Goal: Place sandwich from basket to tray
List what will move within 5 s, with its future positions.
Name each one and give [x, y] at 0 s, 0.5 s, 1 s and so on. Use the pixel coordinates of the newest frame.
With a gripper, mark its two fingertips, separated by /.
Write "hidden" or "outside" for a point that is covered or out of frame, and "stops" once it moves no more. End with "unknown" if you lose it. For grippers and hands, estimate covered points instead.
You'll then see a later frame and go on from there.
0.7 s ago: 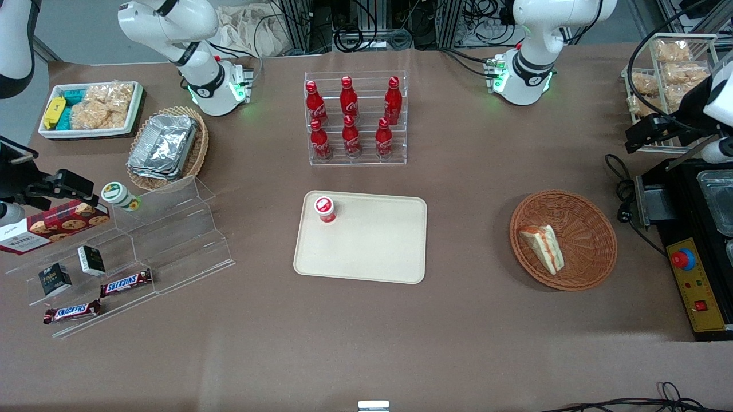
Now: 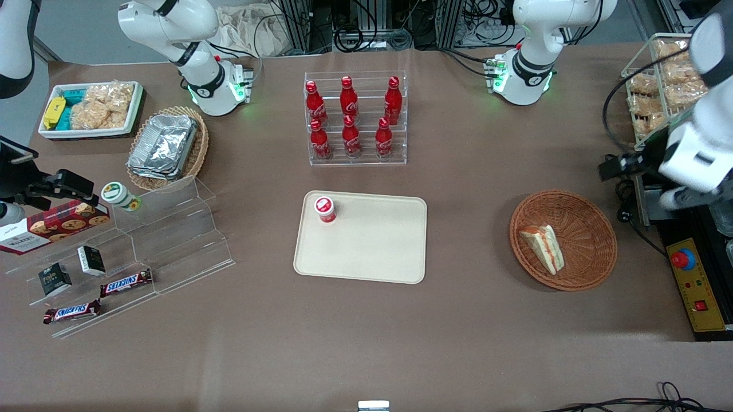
wrapped triangular sandwich: [544, 247] [544, 247] [544, 247] [544, 247] [564, 237] [571, 208] [555, 188] hidden hidden hidden hidden
gripper: [606, 183]/[649, 174] [558, 238]/[592, 225] [535, 245]/[563, 233] [531, 248]/[549, 239] [558, 238]/[564, 236] [581, 199]/[589, 197] [497, 162]/[504, 159] [420, 195]/[426, 192] [403, 221]/[408, 219] [398, 229]/[406, 225] [394, 240]/[420, 222]

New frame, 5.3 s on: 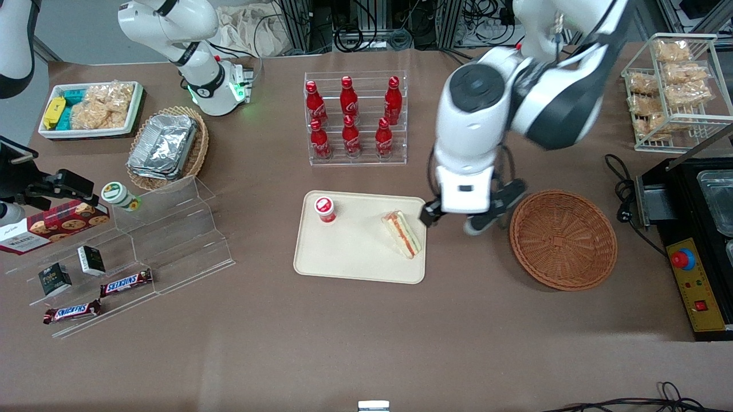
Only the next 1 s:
gripper: [437, 230]/[467, 204] [510, 235]/[544, 212] [598, 216]/[640, 204]

